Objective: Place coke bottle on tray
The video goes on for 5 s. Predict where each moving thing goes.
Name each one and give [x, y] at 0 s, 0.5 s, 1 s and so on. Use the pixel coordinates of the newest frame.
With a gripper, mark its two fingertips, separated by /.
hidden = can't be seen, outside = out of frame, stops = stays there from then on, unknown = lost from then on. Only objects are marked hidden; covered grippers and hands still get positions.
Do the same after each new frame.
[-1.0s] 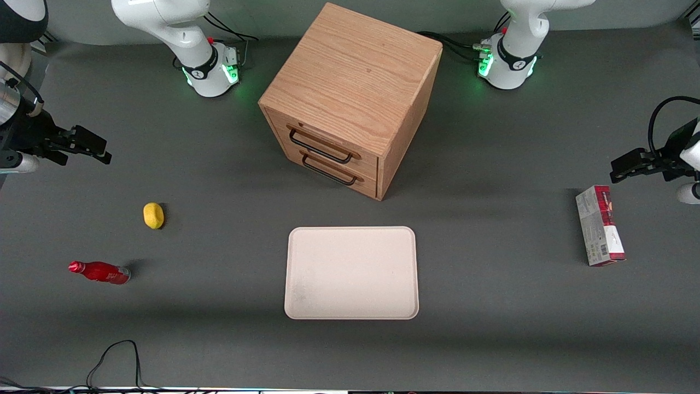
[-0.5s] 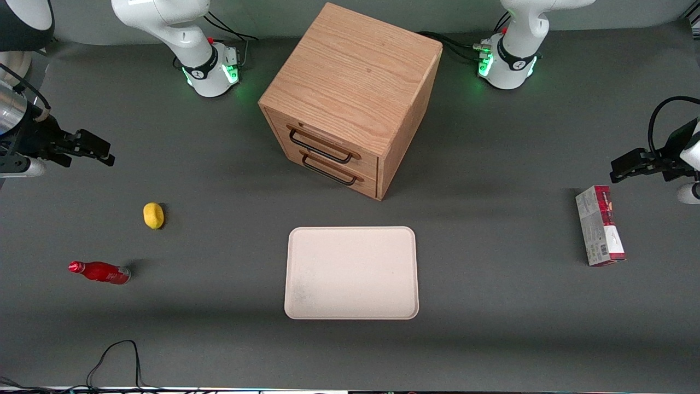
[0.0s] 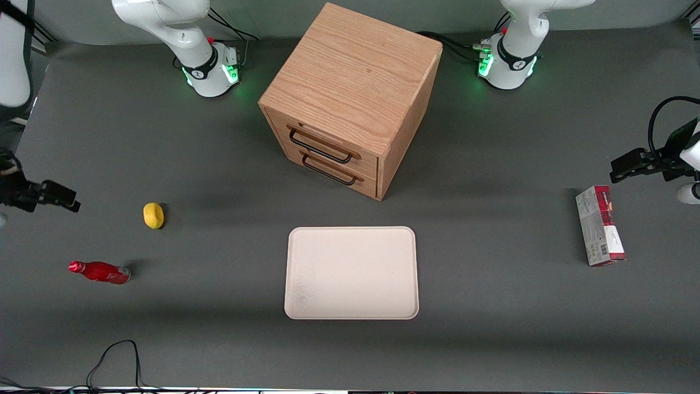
red coke bottle: [103, 273] [103, 273] [103, 273] [103, 273] [103, 273] [105, 273] [140, 261] [178, 249] [217, 236] [278, 267] [287, 284]
gripper: [37, 211]/[77, 210] [40, 249]/[78, 244] [63, 268]/[95, 262] [64, 273]/[96, 268] [81, 273]/[94, 270] [82, 273]/[93, 271] [69, 265]/[81, 265] [86, 230]/[100, 232] [188, 226]/[202, 230] [261, 258]/[274, 262] [273, 282]/[285, 285]

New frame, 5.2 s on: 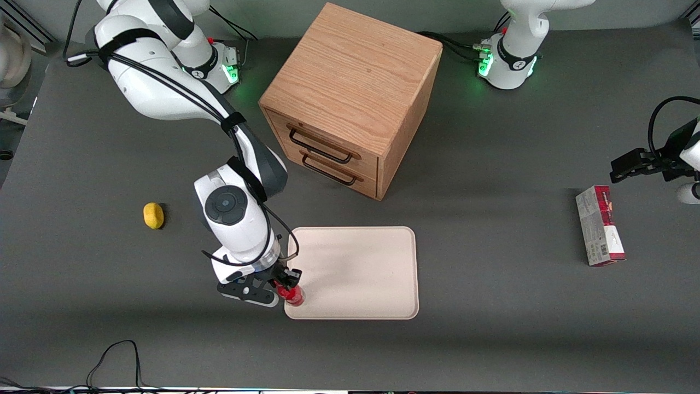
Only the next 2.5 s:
gripper: [277, 285]/[289, 288] [282, 287]/[298, 290] [264, 284]/[297, 289] [199, 242]/[238, 245] [92, 169]/[133, 168] unknown

